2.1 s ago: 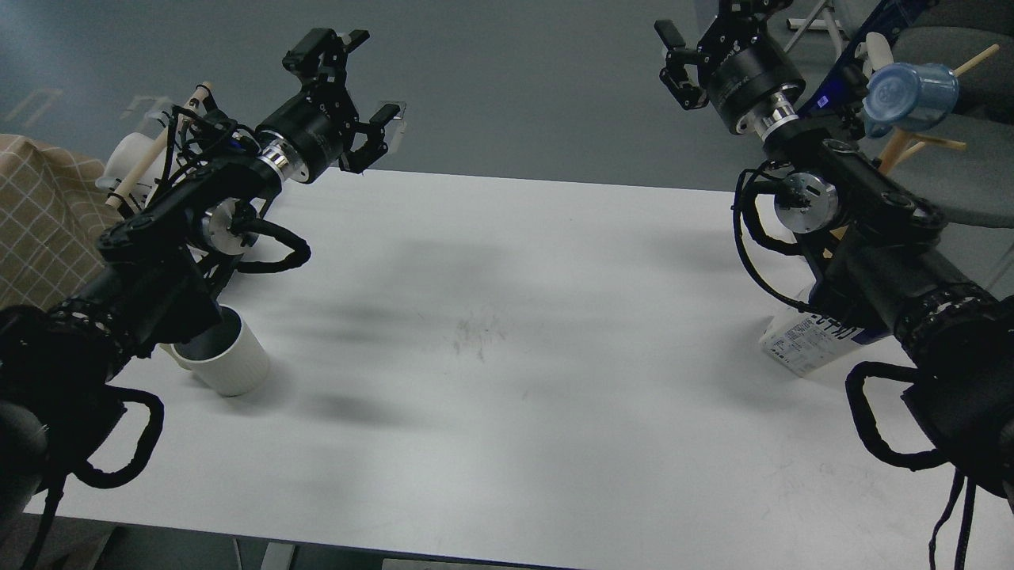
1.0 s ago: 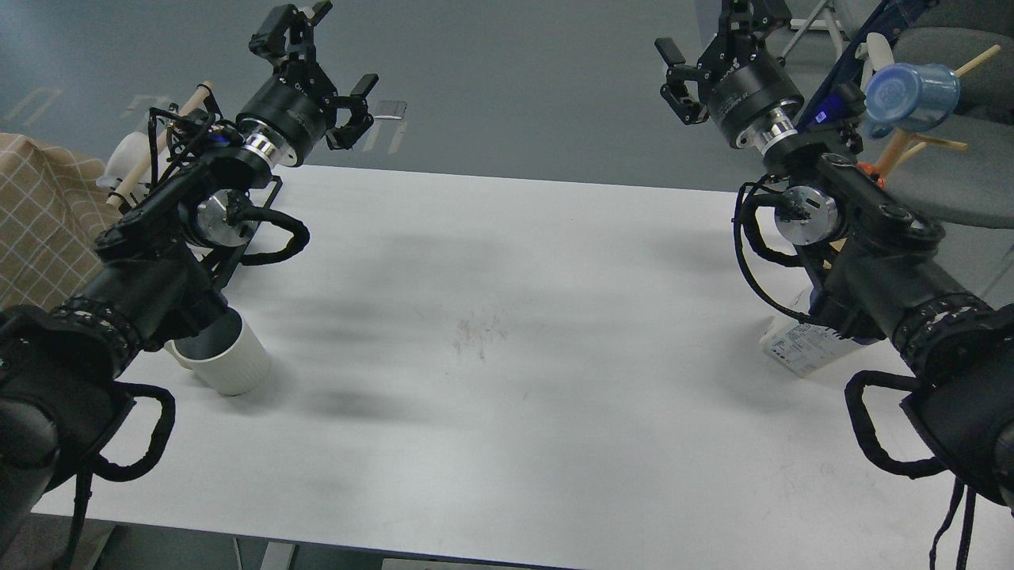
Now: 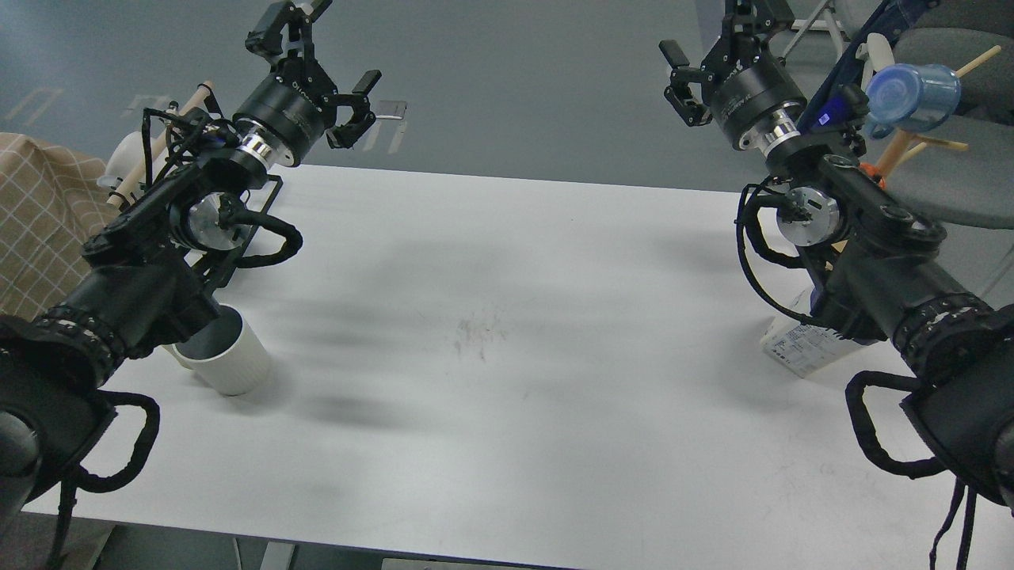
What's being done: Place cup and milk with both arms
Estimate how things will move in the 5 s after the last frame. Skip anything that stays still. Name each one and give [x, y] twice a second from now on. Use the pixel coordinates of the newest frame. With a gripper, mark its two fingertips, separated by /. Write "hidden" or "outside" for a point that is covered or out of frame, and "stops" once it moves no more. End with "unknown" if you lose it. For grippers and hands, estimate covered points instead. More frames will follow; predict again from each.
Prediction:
white mug with dark interior: [220, 348] [220, 348] [220, 348] [220, 348] [220, 348] [220, 348] [220, 348] [243, 333] [286, 293] [428, 274] [518, 309]
robot's left gripper: [327, 5]/[373, 72] [343, 4]/[384, 74] [345, 48]/[327, 97] [257, 242]/[208, 220] [207, 324]/[155, 299] [229, 324]/[179, 302] [223, 319]/[203, 311] [212, 316]/[212, 316] [250, 268]/[250, 268] [402, 236]/[402, 236] [512, 276]/[512, 276]
robot's right gripper: outside/[674, 43] outside/[674, 35] outside/[672, 33] outside/[668, 36] outside/[668, 39] outside/[668, 39] outside/[668, 42] outside/[669, 44] outside/[669, 35] outside outside

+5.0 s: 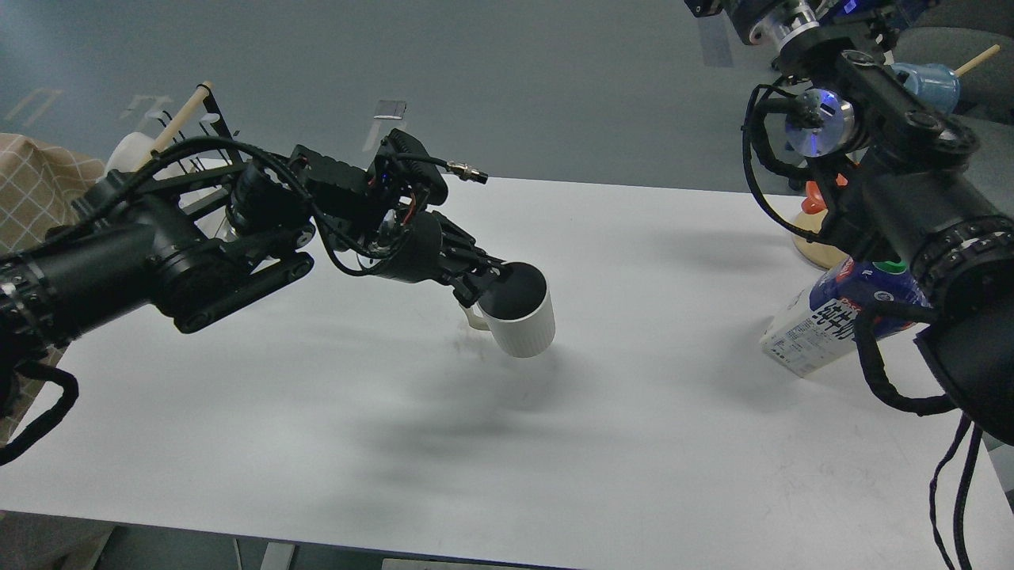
white mug with dark interior: [515, 309] [529, 319] [524, 332] stops
robot's left gripper: [506, 274]/[506, 274] [518, 296]/[518, 296] [519, 302]/[516, 299] [529, 320]/[500, 276] [562, 127]/[515, 105] outside outside outside outside/[433, 11] stops
robot's right gripper: outside outside outside outside outside outside outside [1004, 234]/outside [938, 331]/[1002, 302] [888, 338]/[944, 310] [862, 314]/[886, 303]

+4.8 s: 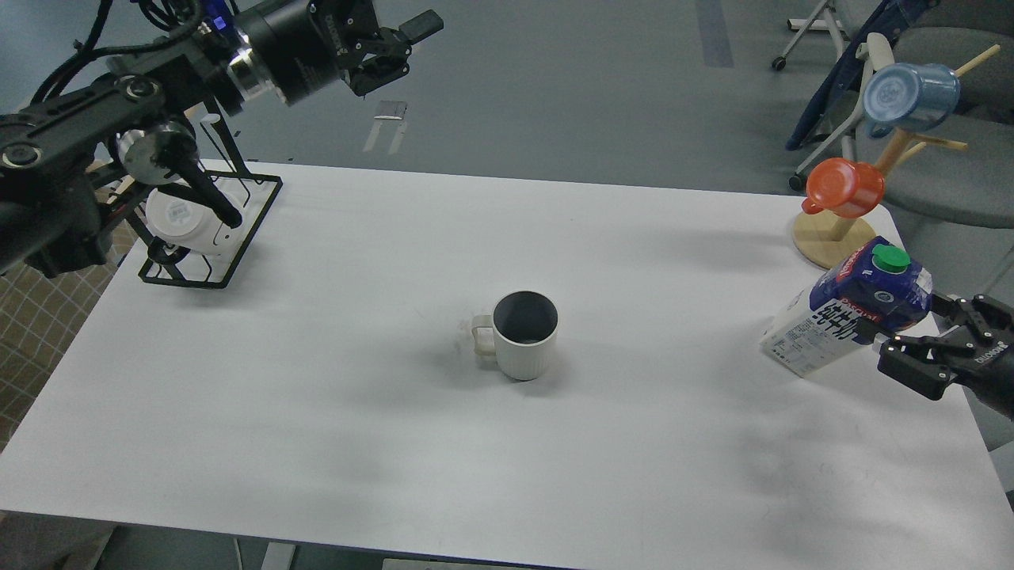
blue and white milk carton: [846, 309] [830, 279] [764, 259] [675, 265] [624, 278] [612, 283] stops
robot's left gripper: outside/[435, 15] outside/[435, 15] outside/[432, 17] outside/[437, 19] outside/[436, 25] outside/[435, 26] outside/[434, 25] outside/[434, 24] outside/[431, 23] outside/[425, 15] outside
robot's right gripper: [868, 324]/[910, 304] [864, 302]/[864, 302] [799, 261]/[799, 261] [693, 269]/[693, 269] [633, 276]/[633, 275] [626, 292]/[634, 281] [622, 305]/[649, 269] [637, 304]/[664, 268] [709, 306]/[739, 267] outside outside

